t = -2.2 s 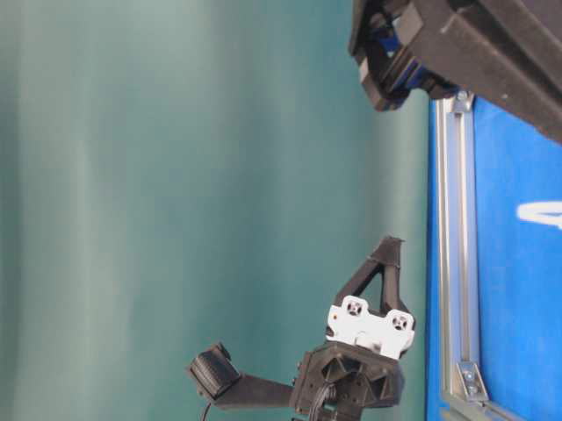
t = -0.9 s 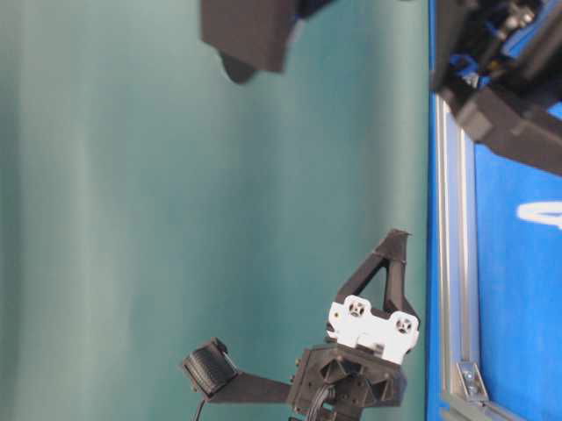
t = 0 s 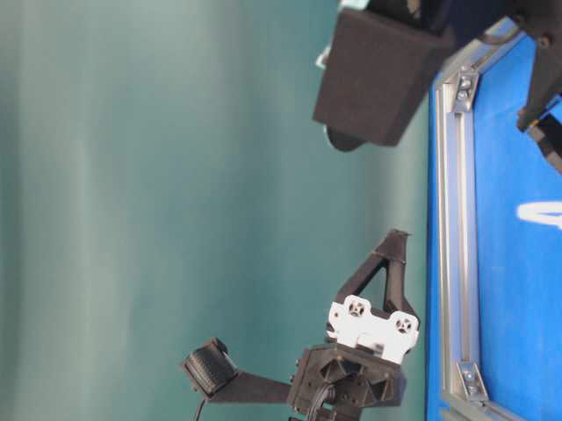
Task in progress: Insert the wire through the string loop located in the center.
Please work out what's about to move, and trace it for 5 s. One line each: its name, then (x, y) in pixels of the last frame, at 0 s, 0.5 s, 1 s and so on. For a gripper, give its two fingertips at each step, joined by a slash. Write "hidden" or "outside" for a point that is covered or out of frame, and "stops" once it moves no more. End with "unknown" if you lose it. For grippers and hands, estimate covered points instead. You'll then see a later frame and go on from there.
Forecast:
right gripper: outside outside (560, 189)/(560, 192) (560, 187)/(560, 191) (560, 184)/(560, 187) outside outside outside (551, 70)/(543, 74) (545, 74)/(537, 79) (546, 75)/(538, 80)

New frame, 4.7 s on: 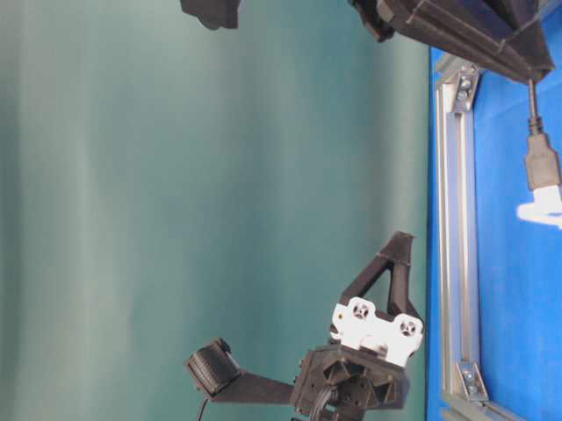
black USB wire: (538, 144) (540, 144) (546, 144) (546, 144) (558, 158) (558, 237) (558, 259) (558, 265) stops
left gripper: (408, 235)/(405, 233) (408, 235)/(405, 233) (408, 235)/(405, 233) (408, 235)/(405, 233) (408, 235)/(405, 233) (408, 235)/(405, 233) (413, 236)/(409, 234) (418, 236)/(414, 235) (427, 257)/(423, 255) (455, 291)/(447, 287) (469, 304)/(459, 299)
right gripper: (544, 75)/(537, 80) (546, 75)/(538, 80) (551, 75)/(544, 79) (552, 75)/(544, 79) (560, 95)/(557, 99) (560, 173)/(557, 176) (560, 197)/(556, 200) (560, 206)/(555, 208) stops

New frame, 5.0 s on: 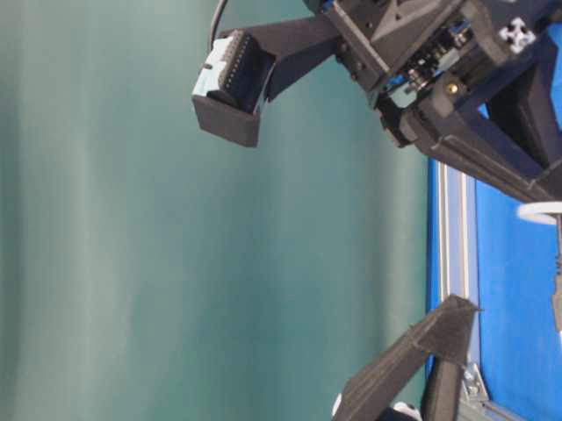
black USB wire: (559, 268) (559, 268) (559, 268) (559, 268) (559, 268) (559, 268) (560, 268) (560, 268) (560, 268) (557, 284) (552, 313)
left gripper: (469, 304)/(459, 299) (485, 316)/(454, 295) (498, 311)/(463, 290) (550, 332)/(541, 313) (560, 333)/(560, 314) (560, 330)/(560, 312) (560, 320)/(560, 312) (560, 318)/(560, 311) (560, 318)/(560, 311) outside outside
right gripper: (560, 210)/(558, 211) (560, 210)/(558, 211) (560, 210)/(558, 211) (560, 210)/(558, 211) (560, 210)/(558, 211) (560, 209)/(558, 211) (560, 208)/(560, 211) (560, 199)/(557, 209) (560, 187)/(552, 207) (560, 179)/(552, 205) (560, 175)/(554, 203)

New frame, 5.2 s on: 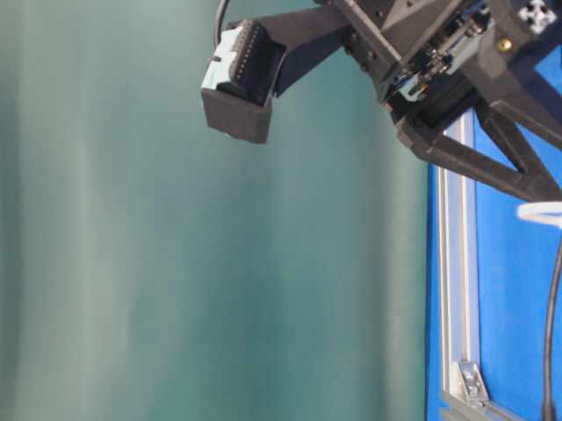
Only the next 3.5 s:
black USB wire: (550, 325) (551, 373) hidden hidden hidden hidden hidden hidden
right gripper: (560, 174)/(555, 202) (560, 173)/(555, 202) (560, 173)/(555, 202) (560, 170)/(551, 199) (560, 167)/(548, 197) (531, 158)/(489, 187) (498, 151)/(444, 180) (485, 149)/(435, 179)

